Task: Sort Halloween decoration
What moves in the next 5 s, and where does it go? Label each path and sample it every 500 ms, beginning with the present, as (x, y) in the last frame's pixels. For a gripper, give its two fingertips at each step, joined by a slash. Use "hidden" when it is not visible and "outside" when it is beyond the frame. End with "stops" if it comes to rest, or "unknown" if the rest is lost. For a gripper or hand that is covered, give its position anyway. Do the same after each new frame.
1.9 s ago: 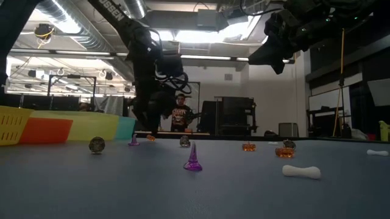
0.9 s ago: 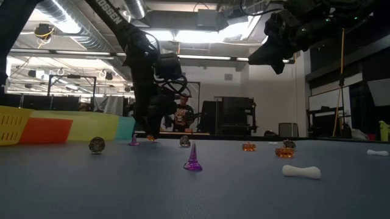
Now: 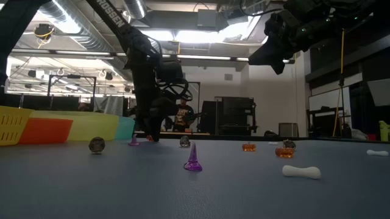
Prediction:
orange translucent pumpkin: (151, 138) (134, 138) (118, 138) (118, 138) (118, 138) (118, 138) (118, 138) (118, 138) hidden hidden hidden
robot's left gripper: (149, 144)/(153, 145) (148, 145)/(152, 145) (149, 141)/(152, 141) (144, 141)/(146, 141) (141, 122)/(142, 125) (134, 124)/(128, 125) (123, 134)/(117, 136) (121, 138)/(115, 141) stops

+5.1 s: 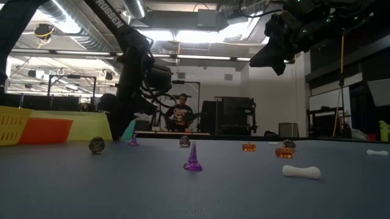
orange translucent pumpkin: hidden (122, 136) (115, 134) (97, 127) (87, 118) (83, 108) (67, 106) (67, 106) (67, 106) (68, 106) (70, 107)
robot's left gripper: (120, 140)/(117, 141) (124, 137)/(120, 138) (117, 135)/(112, 137) (94, 128)/(88, 130) (87, 109)/(81, 110) (78, 103)/(73, 104) (62, 105)/(56, 107) (65, 105)/(60, 107) (65, 105)/(59, 107) (76, 103)/(72, 107) (64, 105)/(60, 108)

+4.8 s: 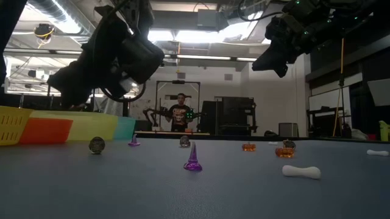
robot's left gripper: (67, 104)/(62, 108) (66, 105)/(62, 108) (60, 106)/(57, 110) (59, 105)/(53, 111) (85, 98)/(82, 102) (180, 94)/(185, 94) (192, 88)/(198, 87) stops
robot's right gripper: (254, 66)/(253, 69) (254, 66)/(253, 69) (254, 66)/(253, 69) (254, 66)/(253, 69) (260, 82)/(260, 83) (273, 103)/(274, 104) (273, 113)/(274, 113) (274, 129)/(275, 128) (273, 142)/(274, 141) (271, 145)/(272, 145) (267, 139)/(268, 139)

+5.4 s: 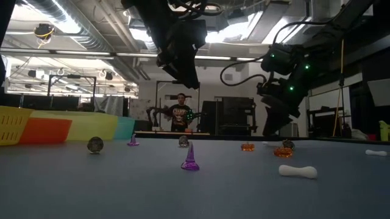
white toy bone: (267, 143) (267, 143) (267, 143) (267, 143) (267, 143) (265, 143) (260, 142) (250, 118) (238, 89) (227, 60) (226, 59)
robot's left gripper: (192, 88)/(198, 88) (192, 88)/(198, 88) (192, 88)/(198, 88) (192, 88)/(198, 88) (192, 88)/(198, 88) (192, 88)/(198, 88) (192, 88)/(198, 88) (203, 82)/(204, 83) (228, 60)/(227, 61) (229, 58)/(225, 58) (226, 60)/(224, 61)
robot's right gripper: (264, 135)/(266, 135) (263, 134)/(270, 134) (265, 145)/(272, 145) (264, 147)/(271, 147) (265, 146)/(269, 146) (266, 147)/(268, 147) (262, 144)/(264, 144) (237, 111)/(237, 113) (239, 91)/(239, 94) (228, 70)/(227, 73) (226, 58)/(225, 62)

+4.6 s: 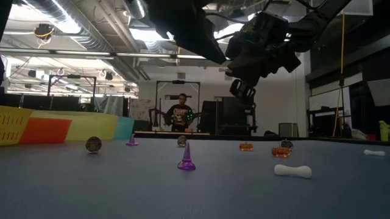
robot's left gripper: (227, 60)/(224, 60) (226, 60)/(224, 61) (225, 61)/(223, 62) (225, 61)/(224, 62) (224, 61)/(224, 62) (224, 62)/(224, 62) (222, 64)/(221, 64) (162, 92)/(162, 92) (41, 87)/(40, 87) outside outside
robot's right gripper: (229, 69)/(227, 72) (226, 57)/(225, 60) (226, 57)/(225, 60) (226, 57)/(225, 60) (226, 57)/(225, 60) (226, 58)/(225, 61) (224, 57)/(220, 69) (224, 56)/(220, 70) (223, 59)/(218, 71) stops

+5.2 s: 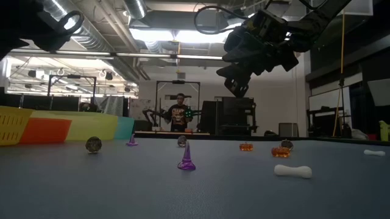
smoky gray toy skull: (93, 145) (93, 145) (93, 145) (93, 145) (93, 145) (99, 145) (106, 144) (113, 144) (122, 145) (124, 145) hidden
robot's left gripper: outside outside (73, 102)/(65, 100) (103, 114)/(99, 112) (106, 132)/(107, 132) (93, 155)/(93, 156) (91, 156)/(91, 157) (90, 157)/(90, 157) (102, 154)/(100, 155) (125, 146)/(125, 146) (126, 155)/(129, 158)

